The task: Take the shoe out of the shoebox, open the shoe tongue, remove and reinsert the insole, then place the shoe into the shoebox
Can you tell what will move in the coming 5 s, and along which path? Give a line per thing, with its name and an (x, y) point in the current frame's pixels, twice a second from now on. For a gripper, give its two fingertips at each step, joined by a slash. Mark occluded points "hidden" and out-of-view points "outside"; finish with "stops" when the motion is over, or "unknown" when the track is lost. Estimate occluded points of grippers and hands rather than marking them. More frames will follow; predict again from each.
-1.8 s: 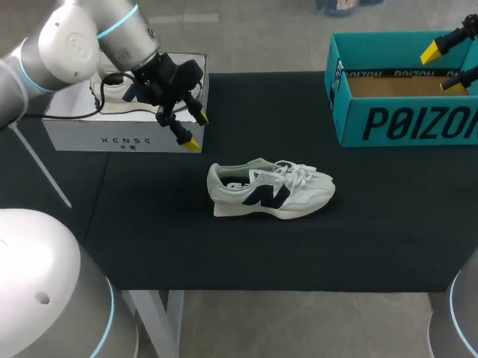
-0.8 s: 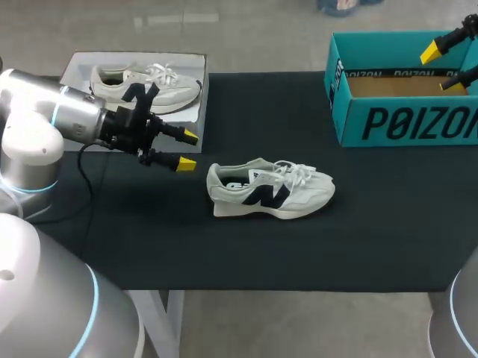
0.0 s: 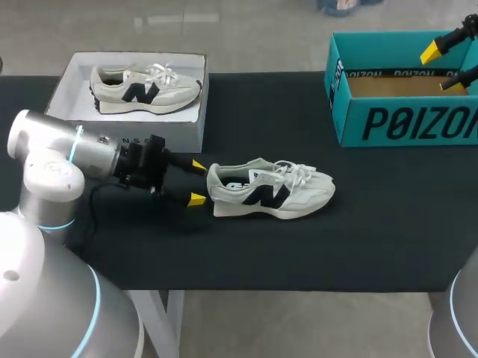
robot's left gripper: (205, 175)/(204, 200) (213, 184)/(214, 209) (219, 183)/(220, 208) (222, 181)/(224, 206) (224, 182)/(226, 203) stops
robot's right gripper: (421, 63)/(439, 87) (421, 63)/(439, 87) (421, 63)/(439, 87) (421, 63)/(439, 87) (421, 63)/(439, 87) (421, 63)/(438, 86) (329, 58)/(363, 80) (311, 63)/(350, 79) (289, 98)/(330, 106) (263, 142)/(302, 151) (238, 168)/(276, 173)

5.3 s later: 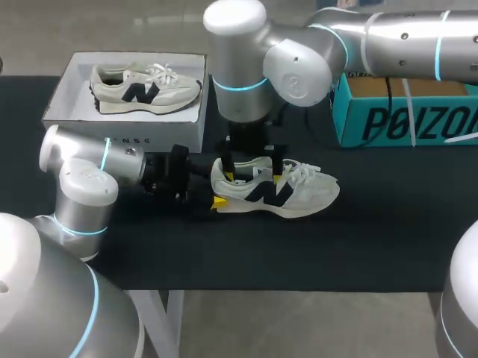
robot's right gripper: (235, 180)/(272, 182) (241, 177)/(276, 174) (258, 175)/(281, 170) (281, 165)/(283, 165) (315, 162)/(316, 162) (325, 175)/(327, 176) (293, 159)/(324, 160) (287, 167)/(326, 157) (277, 169)/(303, 149) (257, 149)/(259, 144) (260, 160)/(260, 160)

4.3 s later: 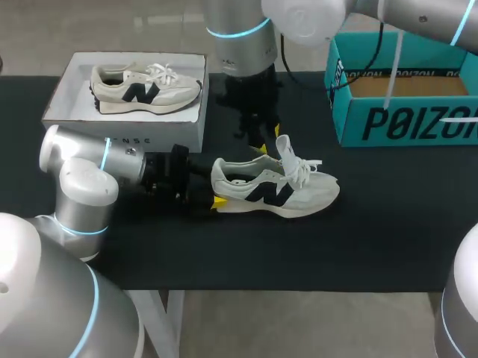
robot's right gripper: (264, 153)/(274, 140) (258, 149)/(258, 149) (260, 166)/(260, 166) (255, 168)/(255, 168) (266, 175)/(266, 175) (266, 186)/(266, 186) (262, 181)/(262, 179) (265, 188)/(267, 179) (266, 195)/(269, 186) (266, 194)/(266, 193) (263, 178)/(264, 178)

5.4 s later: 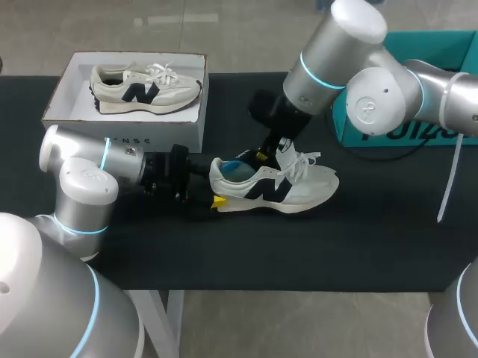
black insole with white logo: (272, 177) (264, 155) (249, 151) (243, 110) (252, 95) (249, 62) (254, 58) (262, 61) (269, 69) (278, 81) (286, 94)
robot's right gripper: (260, 158)/(260, 157) (257, 140)/(257, 139) (242, 137)/(242, 136) (235, 90)/(236, 90) (251, 83)/(251, 82) (250, 50)/(251, 49) (254, 47)/(254, 47) (258, 44)/(258, 44) (277, 54)/(277, 54) (292, 70)/(292, 70) (298, 85)/(298, 85)

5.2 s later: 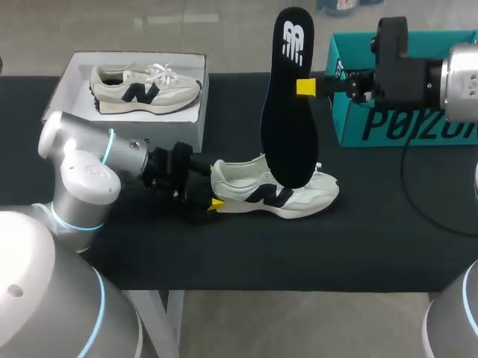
black insole with white logo: (290, 99) (290, 104) (291, 101) (293, 95) (297, 90) (299, 88) (301, 88) (303, 87) (311, 88) (320, 95) (329, 100)
robot's left gripper: (220, 180)/(222, 204) (204, 172)/(210, 200) (203, 171)/(206, 201) (214, 153)/(213, 180) (215, 154)/(211, 181) (217, 152)/(214, 179) (217, 149)/(213, 178) (217, 148)/(212, 177) (219, 148)/(215, 175) (220, 143)/(217, 170) (223, 140)/(221, 166)
robot's right gripper: (297, 87)/(298, 87) (297, 90)/(298, 90) (296, 86)/(296, 86) (298, 81)/(299, 81) (303, 74)/(304, 74) (304, 69)/(304, 69) (312, 71)/(313, 71) (311, 74)/(312, 74) (316, 75)/(316, 75) (325, 82)/(325, 82) (334, 86)/(334, 86)

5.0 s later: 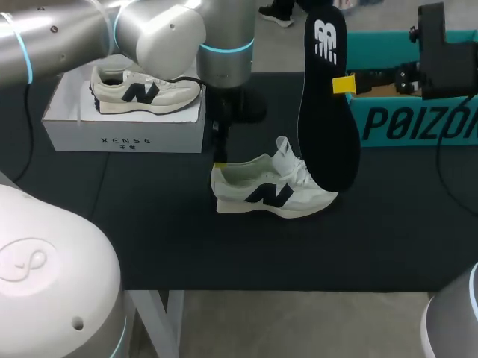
white sneaker with black logo: (275, 188) (275, 188) (275, 188) (275, 188) (275, 188) (275, 188) (274, 186) (270, 180) (264, 174) (259, 163) (260, 156)
robot's left gripper: (223, 140)/(221, 166) (223, 139)/(221, 166) (242, 140)/(239, 167) (256, 142)/(253, 168) (263, 148)/(259, 173) (267, 165)/(265, 177) (268, 170)/(268, 171) (261, 161)/(261, 162) (260, 158)/(260, 159) (264, 150)/(263, 150) (268, 148)/(268, 147)

